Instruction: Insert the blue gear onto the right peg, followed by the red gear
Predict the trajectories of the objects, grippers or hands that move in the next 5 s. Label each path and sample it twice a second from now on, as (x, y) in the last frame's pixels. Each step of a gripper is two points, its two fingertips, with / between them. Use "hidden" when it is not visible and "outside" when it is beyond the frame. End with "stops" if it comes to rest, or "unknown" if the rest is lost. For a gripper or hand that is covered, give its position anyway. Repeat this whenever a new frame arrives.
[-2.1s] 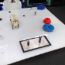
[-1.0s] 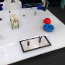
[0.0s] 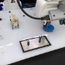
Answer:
blue gear: (49, 28) (49, 28) (50, 28) (50, 28) (51, 27) (53, 26) (53, 26) (54, 27) (50, 30) (47, 35) (46, 36)
gripper: (41, 31)/(57, 26) (39, 36)/(55, 31) (38, 36)/(54, 32) (40, 35)/(53, 31) (41, 34)/(52, 31) (43, 32)/(54, 29) (43, 32)/(56, 29) (41, 35)/(55, 31) (36, 41)/(51, 37) (32, 47)/(47, 43) (30, 48)/(45, 45)

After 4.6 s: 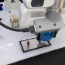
blue gear: (46, 36) (46, 36) (45, 36) (43, 35) (42, 35) (41, 37) (42, 37) (42, 38) (41, 41) (40, 41) (40, 41)
gripper: (31, 48)/(46, 44) (30, 48)/(45, 44) (29, 47)/(44, 43) (29, 48)/(44, 44) (25, 47)/(40, 43) (25, 49)/(40, 45) (25, 49)/(40, 45) (26, 49)/(41, 45) (26, 54)/(40, 50) (27, 54)/(41, 50) (24, 48)/(45, 42)

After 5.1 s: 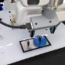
red gear: hidden (47, 21) (47, 21) (47, 21) (47, 21) (48, 21) (48, 21) (48, 21) (50, 20) (49, 17) (46, 16)
gripper: (23, 45)/(45, 40) (26, 33)/(46, 28) (33, 26)/(50, 22) (38, 23)/(54, 19) (40, 24)/(54, 20) (38, 27)/(52, 23) (38, 27)/(52, 23) (40, 26)/(50, 24) (43, 24)/(49, 23) (41, 21)/(49, 19) (34, 22)/(43, 20)

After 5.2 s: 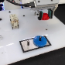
red gear: (45, 17) (46, 21) (47, 28) (46, 34) (44, 37) (44, 37) (43, 37) (43, 37) (43, 37) (43, 36) (42, 37)
gripper: (33, 23)/(42, 21) (32, 30)/(42, 27) (33, 38)/(44, 36) (32, 46)/(44, 43) (31, 49)/(42, 46) (31, 47)/(42, 45) (30, 47)/(41, 45) (30, 49)/(40, 46) (30, 48)/(40, 46) (30, 46)/(40, 44) (28, 50)/(38, 47)

